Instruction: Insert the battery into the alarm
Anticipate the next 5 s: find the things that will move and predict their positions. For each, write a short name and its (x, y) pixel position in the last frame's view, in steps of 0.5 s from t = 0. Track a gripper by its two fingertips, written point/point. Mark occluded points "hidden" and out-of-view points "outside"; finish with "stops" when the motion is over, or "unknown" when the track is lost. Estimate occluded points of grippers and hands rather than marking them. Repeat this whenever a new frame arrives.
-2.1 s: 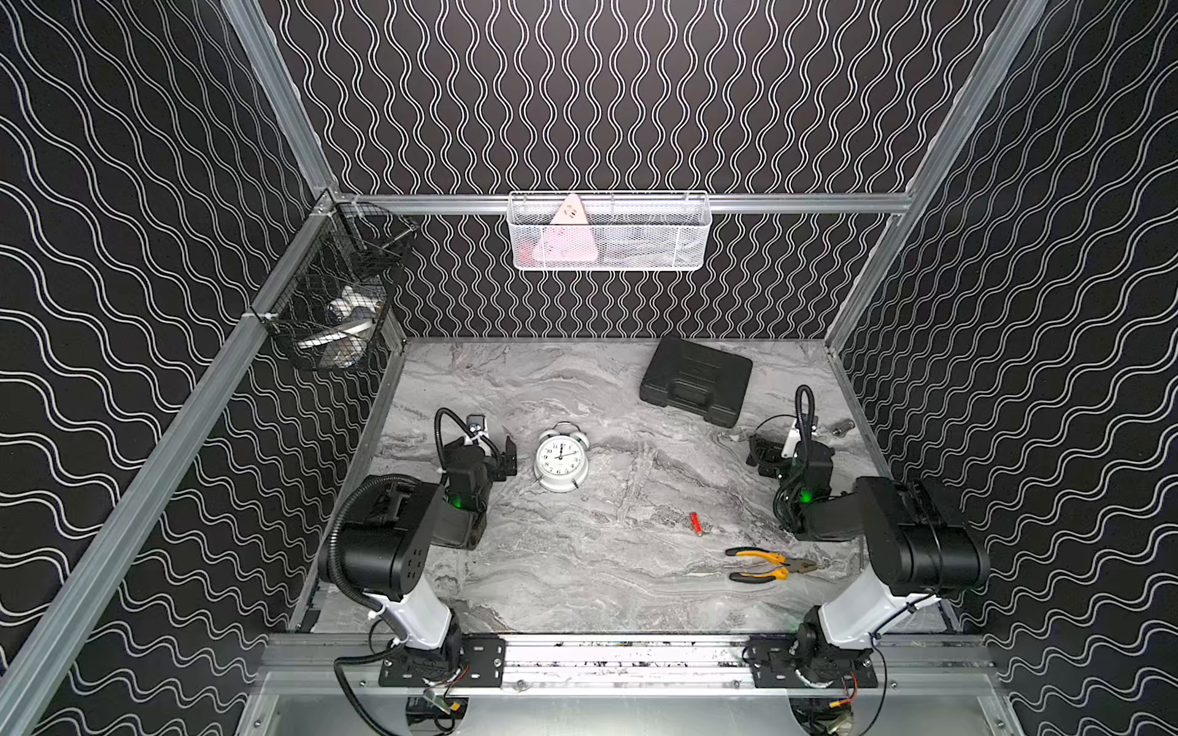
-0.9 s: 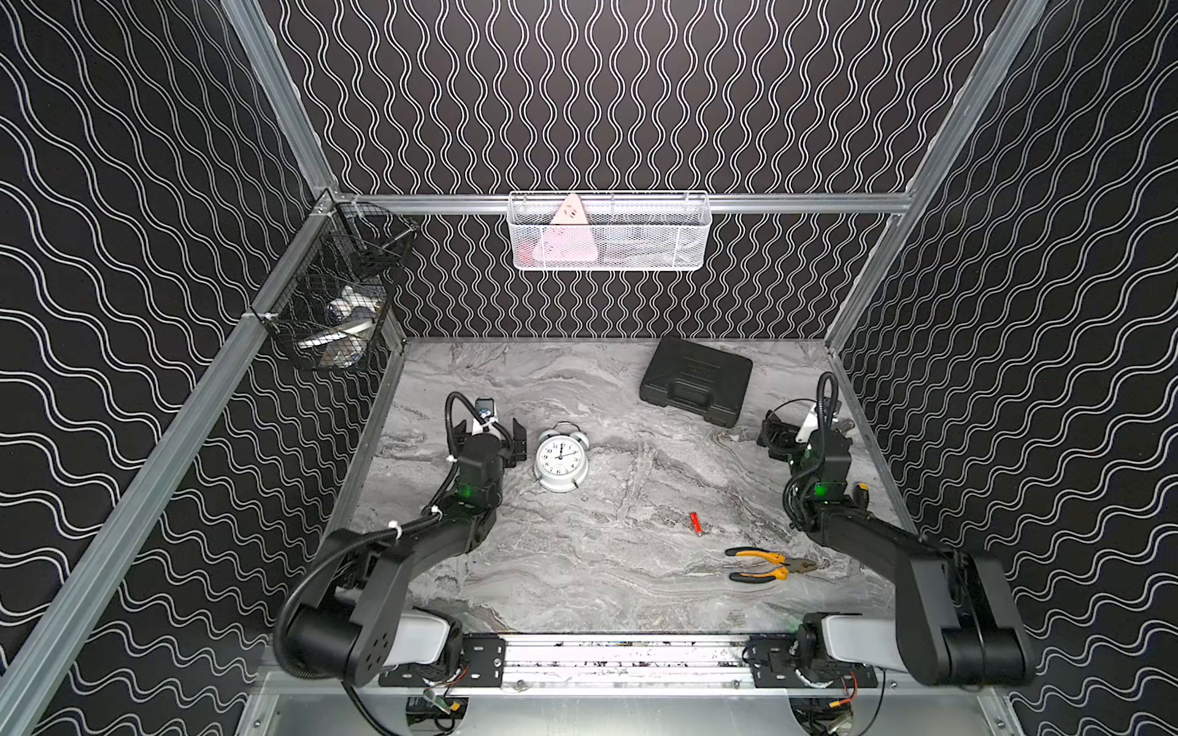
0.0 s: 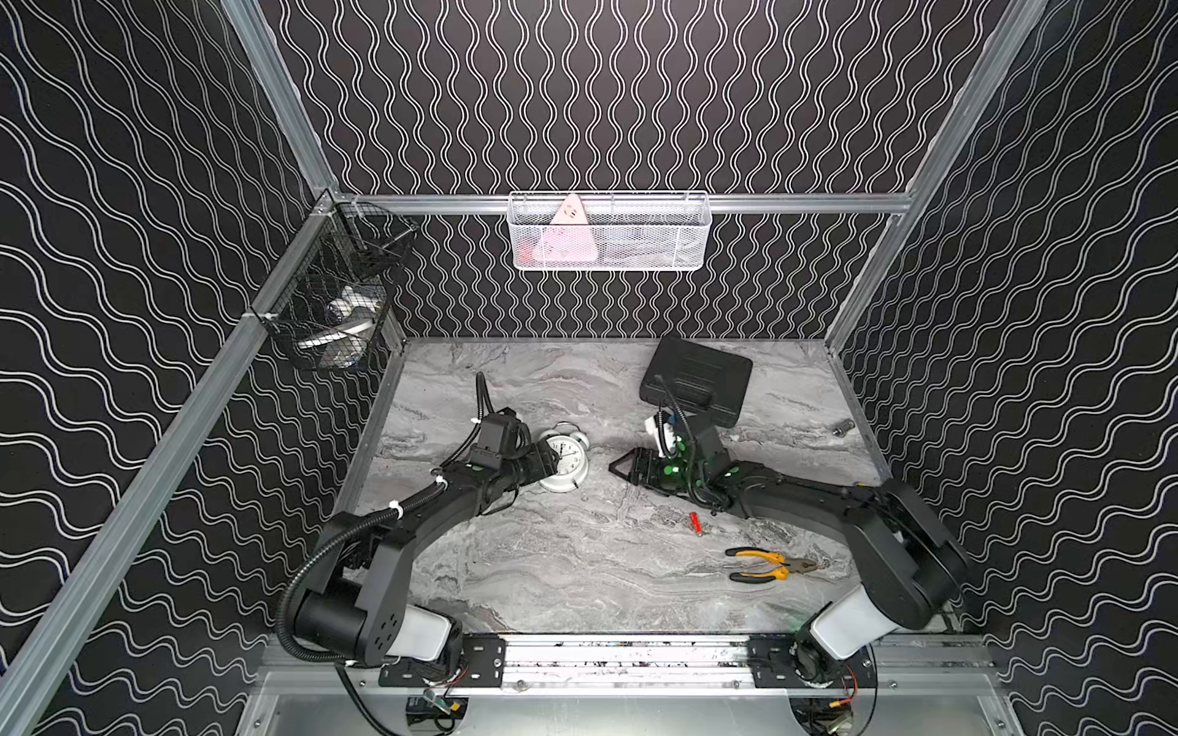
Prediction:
white twin-bell alarm clock: (561, 458) (561, 458) (561, 458) (565, 456) (566, 461) (569, 461) (571, 456) (572, 451) (571, 446) (575, 440) (579, 438)
robot's left gripper: (532, 466)/(558, 456) (538, 467)/(561, 458) (539, 468)/(562, 458) (536, 465)/(562, 454) (528, 478)/(554, 452) (544, 477)/(557, 449) (540, 470)/(553, 439) (548, 476)/(559, 444) (556, 459)/(560, 440) (559, 449)/(563, 432) (559, 438)/(568, 422)
robot's right gripper: (610, 467)/(629, 475) (577, 487)/(586, 494) (571, 485)/(575, 489) (571, 483)/(572, 483) (578, 480)/(579, 481) (581, 478)/(582, 479) (590, 472)/(591, 472) (587, 469)/(587, 469) (585, 467)/(585, 467) (585, 462)/(587, 464) (590, 455)/(602, 464)

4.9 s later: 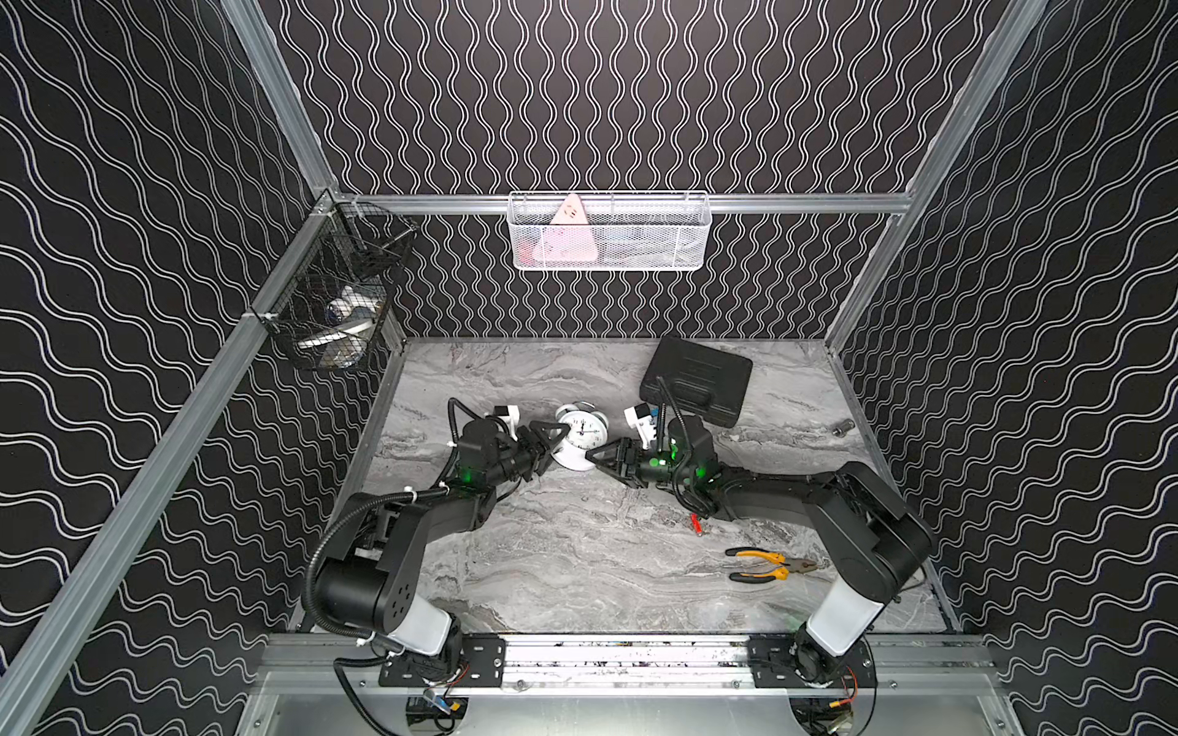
white twin-bell alarm clock: (580, 436) (577, 446) (574, 456) (570, 463) (565, 467) (563, 469) (567, 470) (572, 475) (595, 485) (609, 492) (617, 494)
black battery cover: hidden hidden hidden hidden hidden hidden hidden (571, 489) (600, 499) (618, 504) (629, 504)
robot's left gripper: (562, 444)/(568, 427) (547, 432)/(571, 426) (547, 451)/(575, 459) (557, 464)/(580, 477) (551, 460)/(577, 479) (557, 466)/(590, 491) (570, 463)/(613, 484) (529, 459)/(566, 446) (565, 481)/(596, 466) (580, 501)/(616, 491) (576, 480)/(612, 476)
robot's right gripper: (586, 456)/(596, 465) (615, 455)/(634, 463) (648, 452)/(665, 467) (649, 459)/(663, 475) (653, 455)/(666, 470) (655, 456)/(669, 471) (655, 456)/(670, 471) (633, 462)/(650, 475) (633, 464)/(650, 476) (651, 486)/(668, 504) (636, 490)/(652, 510)

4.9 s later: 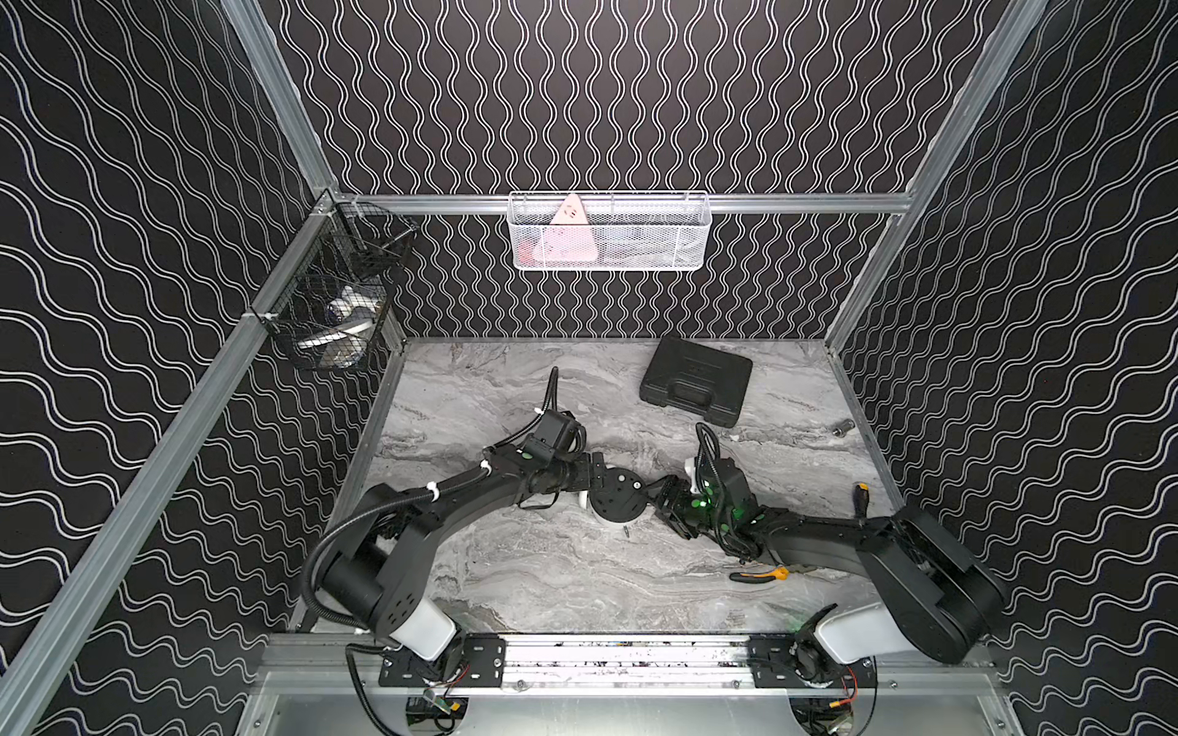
black battery cover: (628, 506) (633, 498) (635, 495) (636, 495) (637, 495) (639, 495) hidden hidden hidden (639, 480) (635, 478)
robot's left gripper: (570, 478)/(608, 473) (584, 499)/(616, 496) (577, 482)/(611, 481) (592, 493)/(609, 492) (593, 492)/(610, 491) (592, 492)/(608, 491) (592, 493)/(607, 491) (593, 493)/(607, 491) (597, 490)/(606, 490) (595, 484)/(605, 484) (593, 477)/(603, 477)
robot's right gripper: (640, 492)/(656, 511) (633, 465)/(647, 485) (645, 462)/(662, 479) (638, 471)/(646, 479) (627, 478)/(639, 484) (634, 484)/(649, 487) (631, 487)/(646, 490) (630, 489)/(647, 489) (632, 488)/(650, 488) (629, 478)/(643, 481) (626, 474)/(637, 478)

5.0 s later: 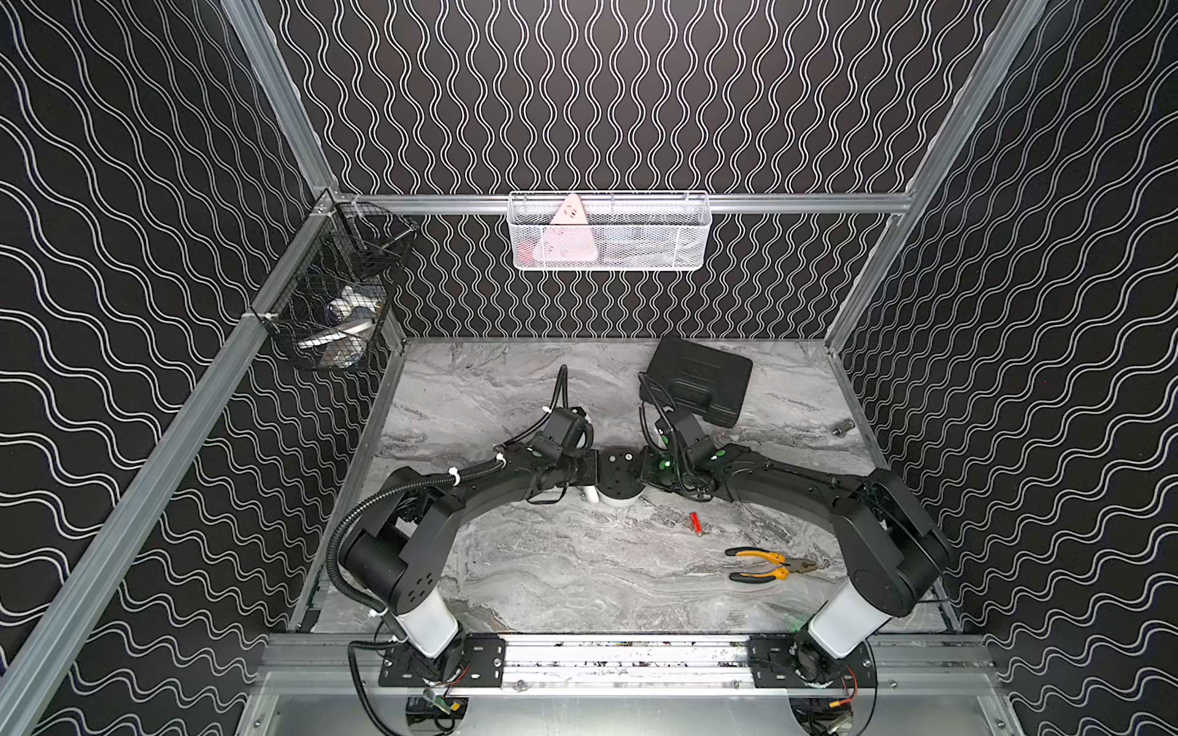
white twin-bell alarm clock: (618, 475) (615, 474) (615, 474) (625, 480) (632, 485) (633, 491) stops
black battery cover: (635, 478) (632, 477) (632, 477) (642, 482) (648, 487) (651, 492) (652, 493) (652, 493) (652, 493) (662, 486) (684, 487)
robot's right gripper: (626, 474)/(637, 478) (624, 471)/(634, 477) (627, 472)/(634, 479) (623, 467)/(628, 473) (638, 456)/(646, 463) (640, 469)/(648, 471) (642, 483)/(650, 485) (641, 487)/(647, 488) (643, 488)/(644, 488) (645, 480)/(645, 480) (708, 478)/(708, 479)

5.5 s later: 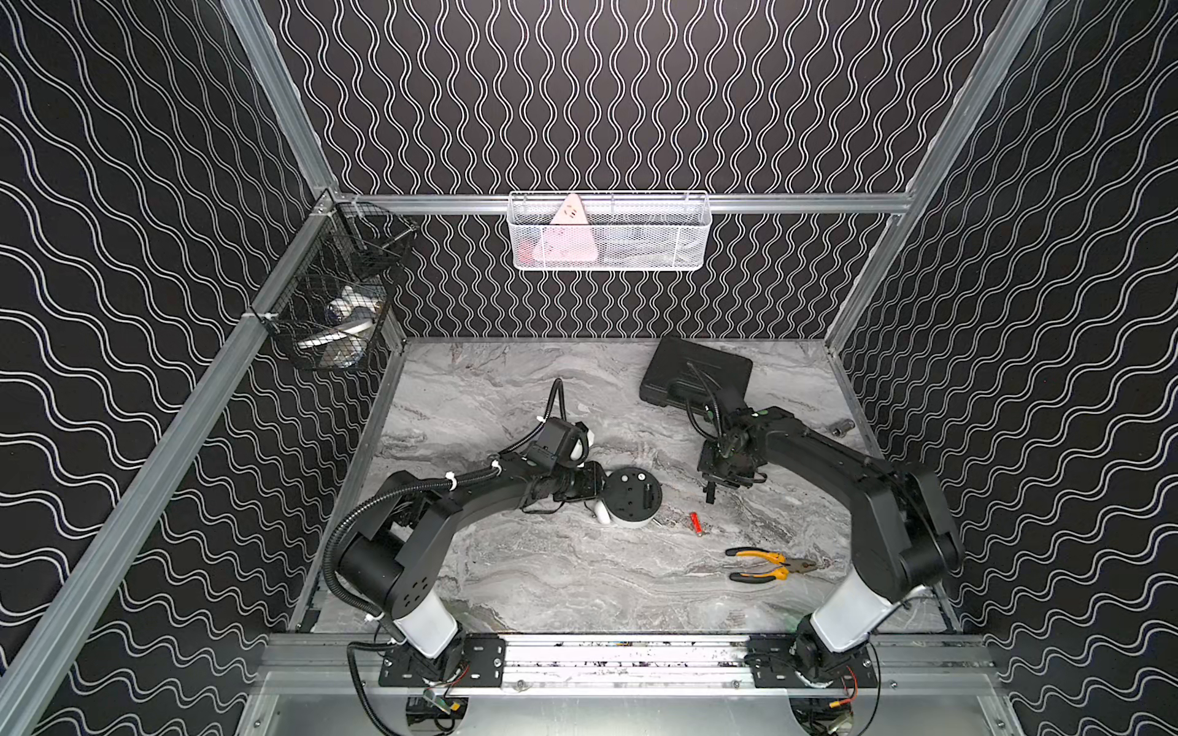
red battery: (696, 523) (696, 523) (696, 523) hidden (653, 475) (640, 473) (633, 469) (631, 469) (630, 471) (630, 460) (631, 448)
robot's left gripper: (598, 491)/(611, 489) (587, 494)/(611, 490) (582, 496)/(608, 493) (581, 494)/(608, 490) (584, 467)/(619, 462) (630, 458)/(644, 453) (641, 465)/(648, 461) (642, 464)/(644, 462) (640, 462)/(642, 461) (635, 437)/(637, 438) (640, 435)/(641, 435)
robot's right gripper: (707, 478)/(718, 481) (696, 511)/(709, 513) (693, 527)/(702, 528) (694, 521)/(699, 522) (663, 486)/(666, 487) (637, 480)/(639, 480) (632, 478)/(634, 478) (632, 478)/(633, 478) (630, 478)/(637, 480) (645, 467)/(651, 468) (630, 461)/(633, 459)

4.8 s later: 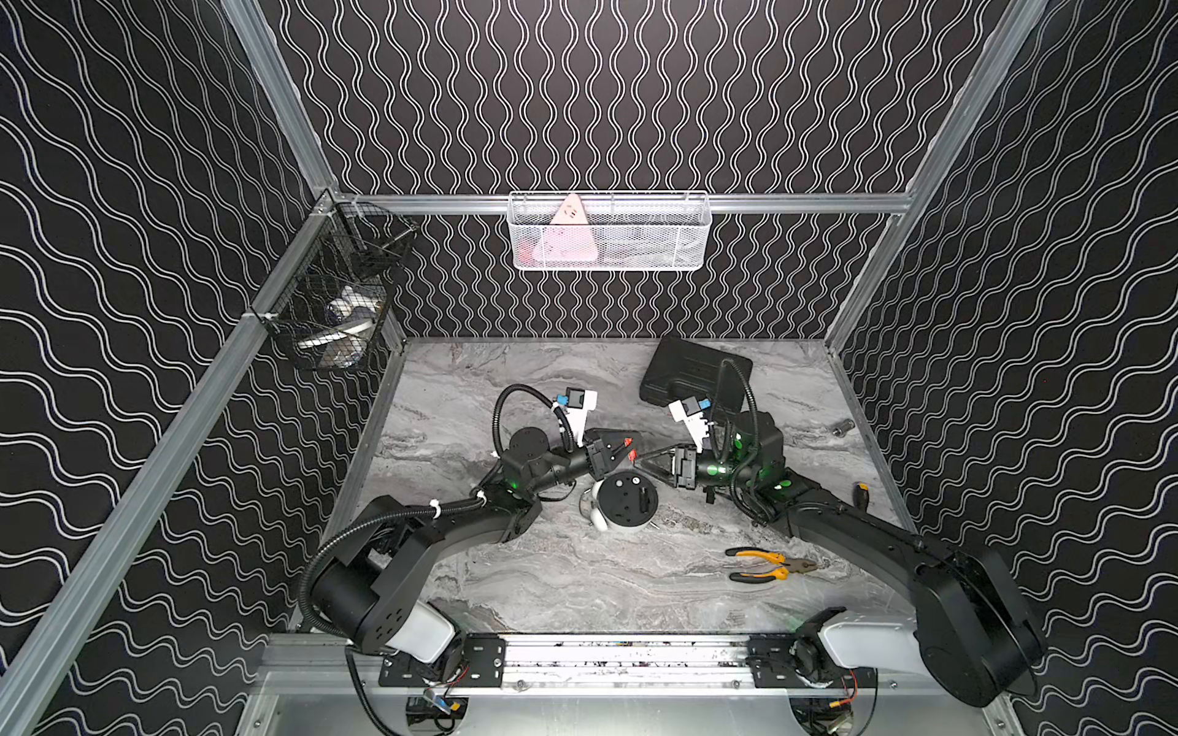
red battery: (631, 451) (632, 446) (636, 450) (649, 474) (647, 494) stops
robot's left gripper: (637, 435)/(640, 437) (640, 433)/(641, 434) (631, 429)/(641, 430) (578, 445)/(604, 439) (570, 476)/(607, 476) (573, 486)/(611, 488) (576, 489)/(614, 491) (576, 489)/(615, 492) (582, 496)/(620, 497) stops
robot's right gripper: (634, 463)/(639, 460) (629, 460)/(630, 459) (633, 462)/(634, 461) (648, 491)/(649, 493) (645, 505)/(647, 508) (641, 509)/(643, 513) (637, 500)/(643, 512) (641, 498)/(651, 515) (646, 502)/(663, 506) (651, 511)/(665, 509) (654, 509)/(663, 508)

